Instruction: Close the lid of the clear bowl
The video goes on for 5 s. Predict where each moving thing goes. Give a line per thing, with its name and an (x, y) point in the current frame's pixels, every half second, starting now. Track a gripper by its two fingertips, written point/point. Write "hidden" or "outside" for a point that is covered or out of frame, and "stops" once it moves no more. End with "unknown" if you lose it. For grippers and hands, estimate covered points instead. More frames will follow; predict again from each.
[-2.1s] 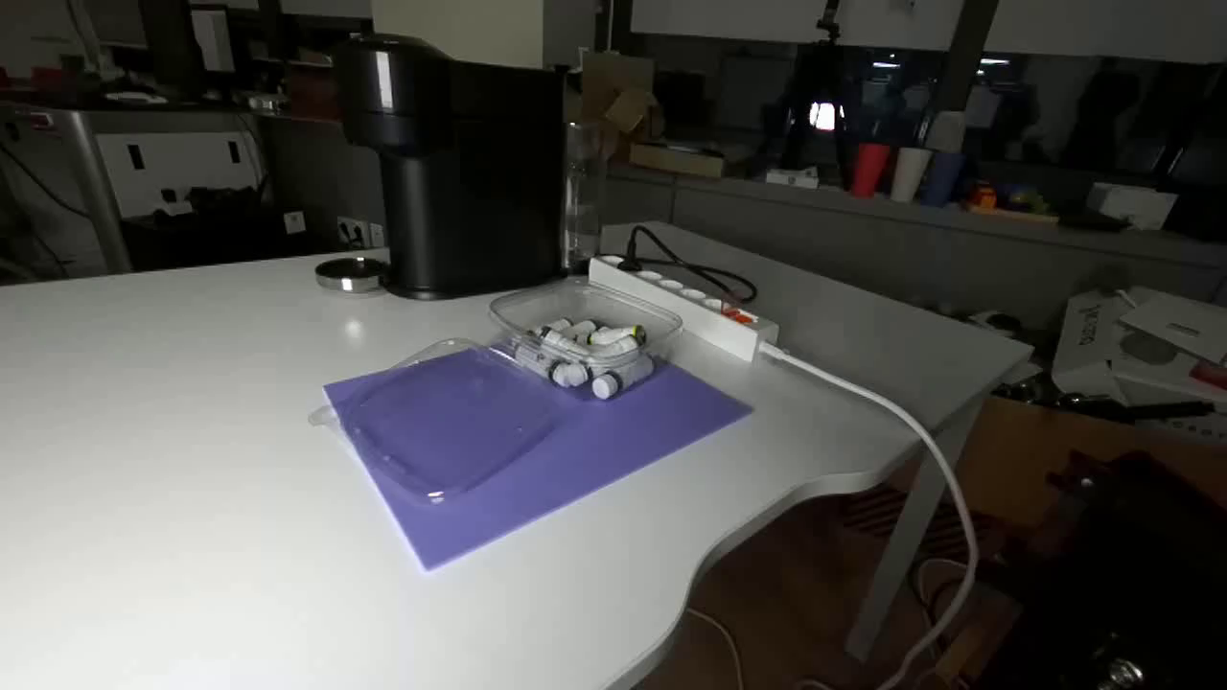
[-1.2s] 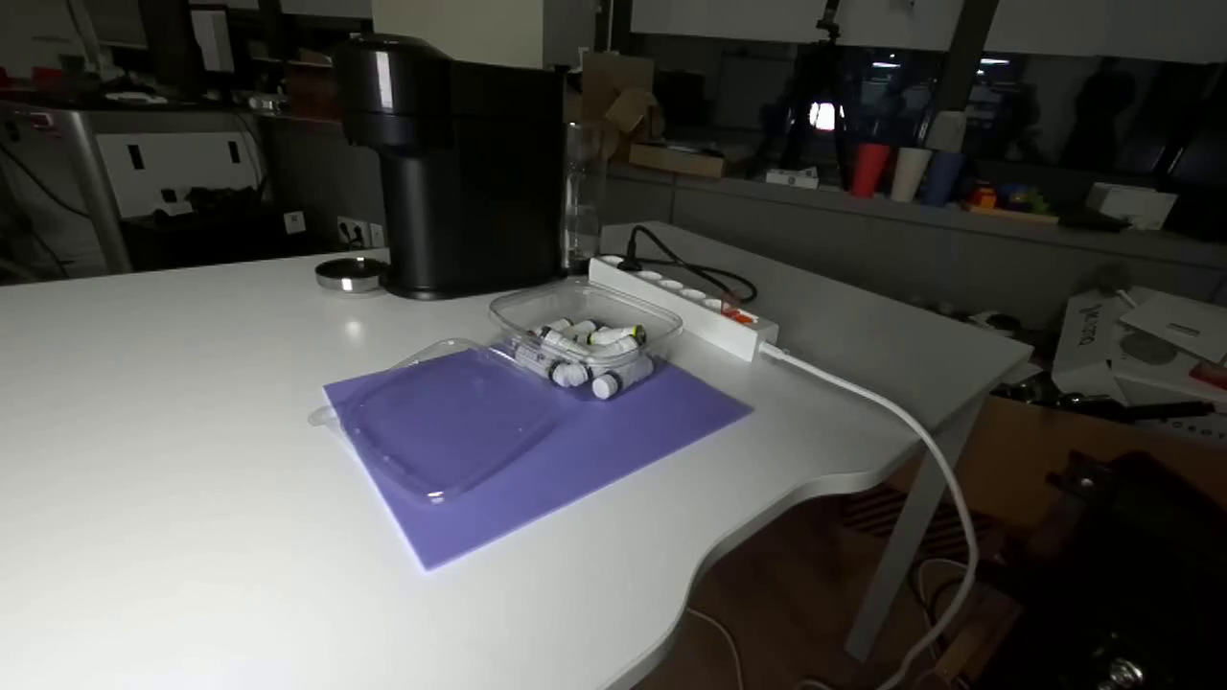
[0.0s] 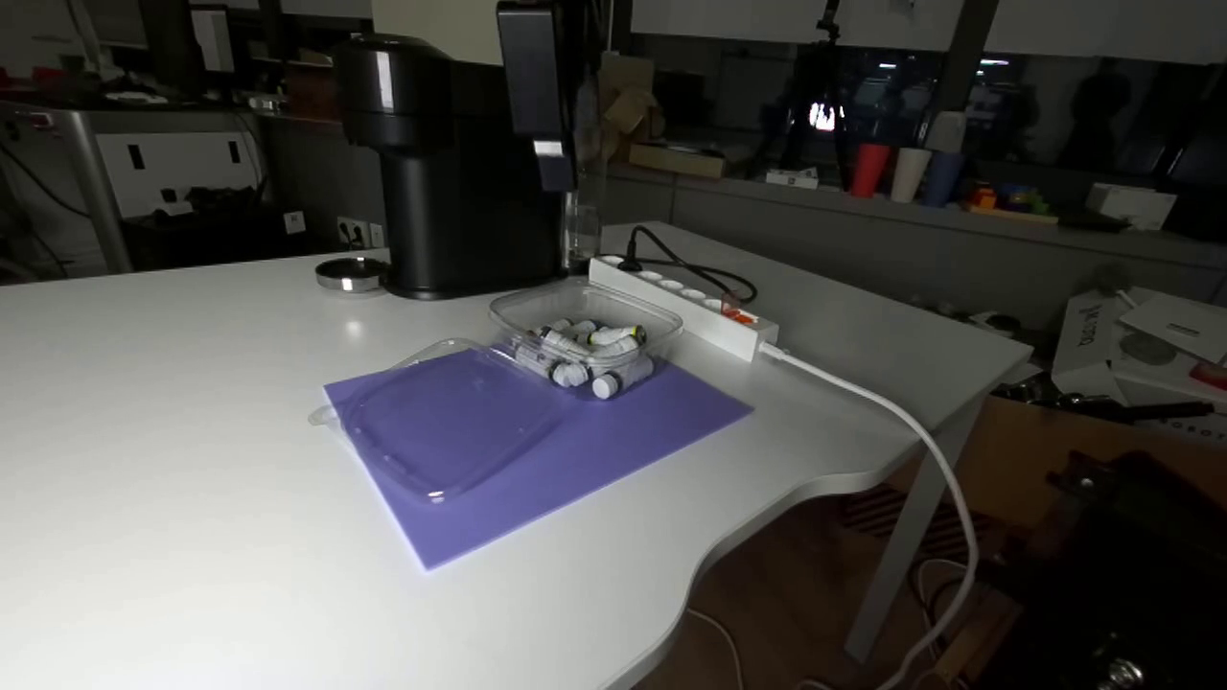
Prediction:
gripper: (580, 124)/(561, 183) (569, 140)/(551, 200) (548, 228)/(557, 301) (549, 295)/(571, 374) (554, 317)/(576, 396) (547, 316)/(574, 395) (506, 245)/(539, 326) (499, 287)/(534, 369) (497, 356)/(546, 436) (471, 352)/(534, 424) (471, 357)/(535, 428)

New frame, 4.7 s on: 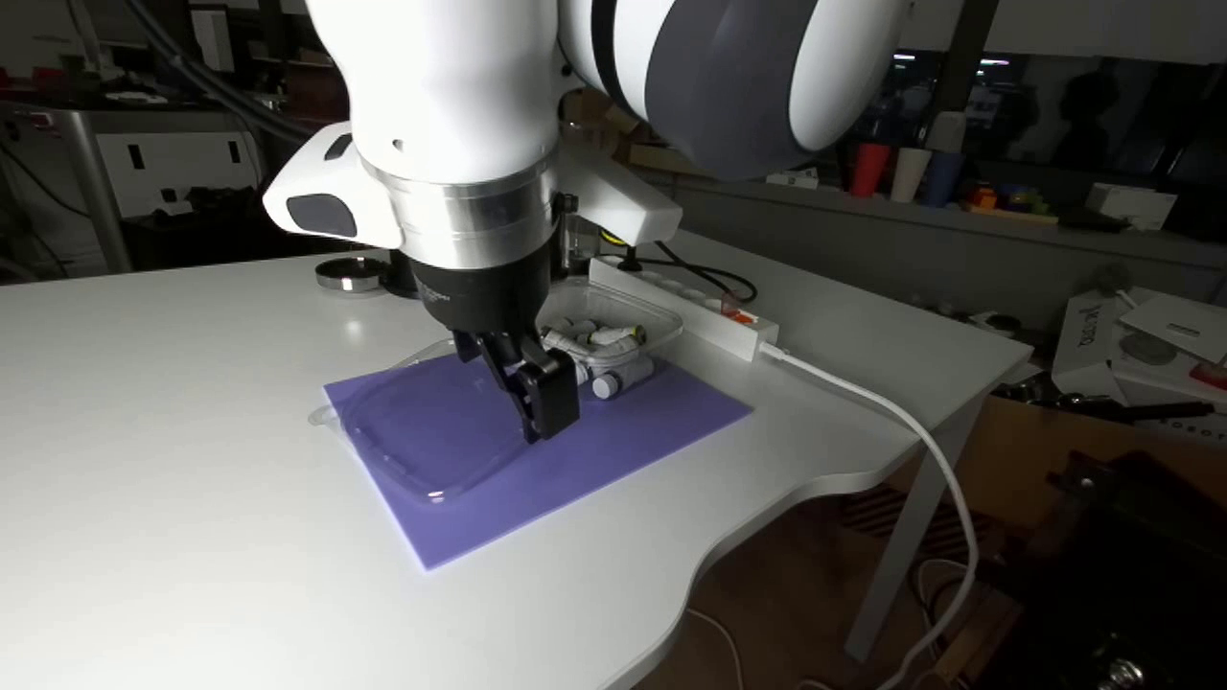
clear plastic lid: (447, 418) (447, 418) (447, 418) (447, 418) (447, 418) (447, 418) (446, 416) (444, 413) (443, 410) (439, 397) (434, 365)
gripper: (471, 357)/(534, 428) (471, 358)/(535, 429) (476, 376)/(543, 446) (476, 374)/(543, 443) (455, 379)/(527, 448) (463, 399)/(535, 466) (449, 399)/(522, 466) (418, 390)/(483, 468) (427, 383)/(472, 472) (432, 357)/(459, 452) (440, 308)/(457, 403)

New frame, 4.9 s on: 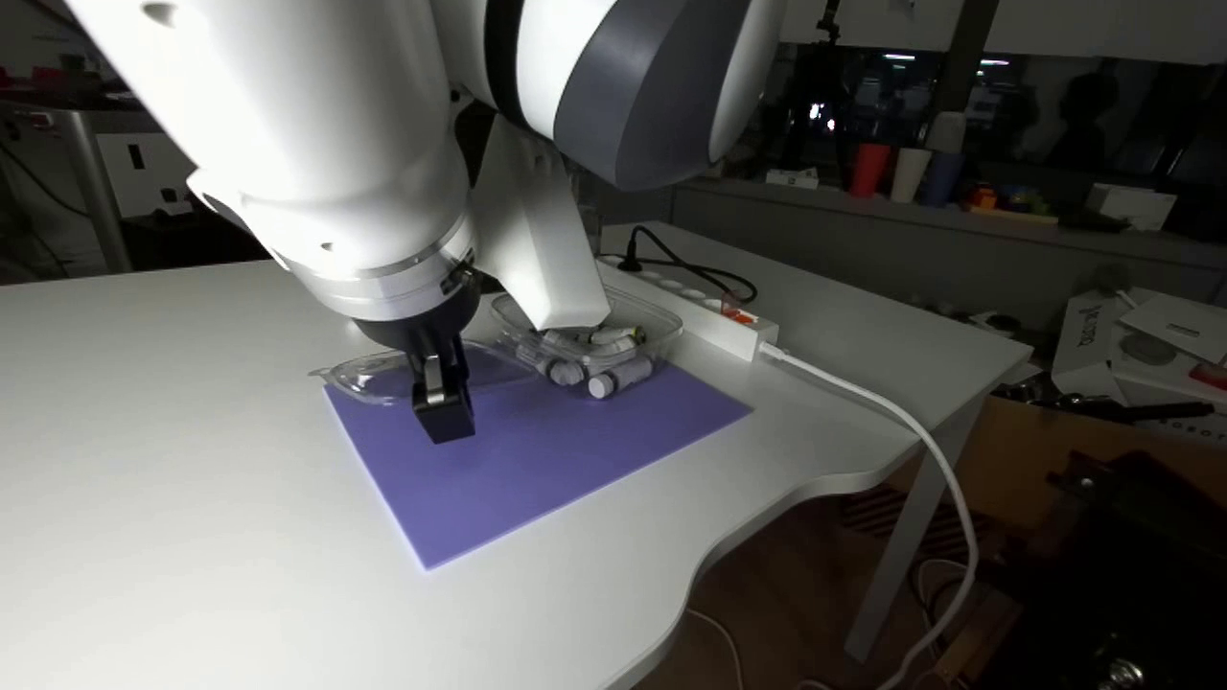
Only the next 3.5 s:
clear plastic lid: (433, 370) (439, 330) (445, 319) (452, 309) (478, 287) (495, 269) (525, 260) (563, 296)
gripper: (438, 317)/(457, 412) (445, 259)/(450, 356) (445, 227)/(439, 326) (444, 232)/(439, 331) (444, 172)/(438, 273) (484, 123)/(473, 226) (568, 144)/(547, 237) (657, 180)/(625, 261)

